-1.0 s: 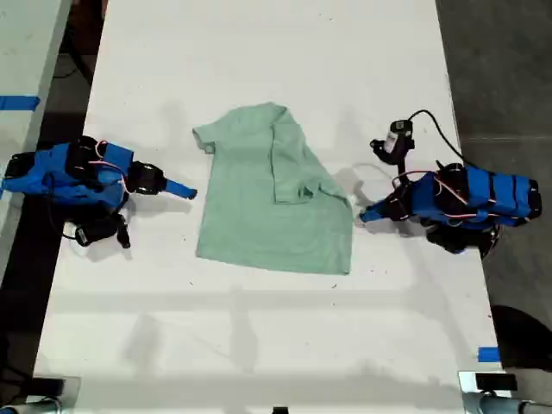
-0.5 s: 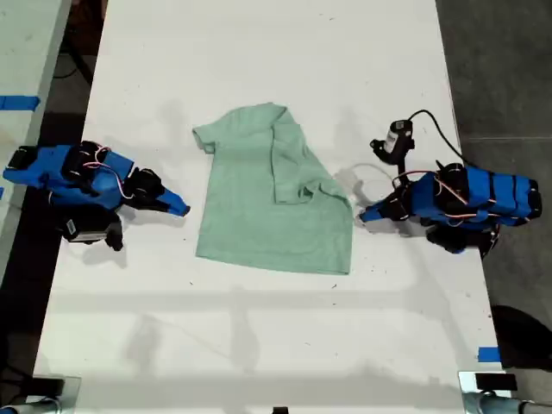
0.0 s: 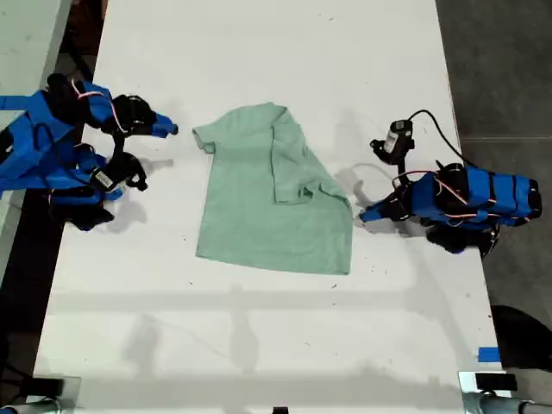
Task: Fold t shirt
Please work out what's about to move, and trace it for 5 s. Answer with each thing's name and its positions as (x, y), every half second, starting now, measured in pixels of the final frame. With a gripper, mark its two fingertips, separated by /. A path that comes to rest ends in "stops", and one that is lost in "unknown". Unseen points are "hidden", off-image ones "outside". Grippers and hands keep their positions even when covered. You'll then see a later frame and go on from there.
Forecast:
light green t-shirt: (269, 198) (269, 198) (269, 198) (269, 199) (273, 204) stops
robot's left gripper: (176, 131)/(180, 129) (193, 108)/(206, 107) (211, 134)/(211, 134) (226, 101)/(226, 101) (276, 144)/(276, 144) (265, 124)/(273, 125) (186, 121)/(186, 121) (192, 190)/(193, 190) (186, 218)/(187, 219) stops

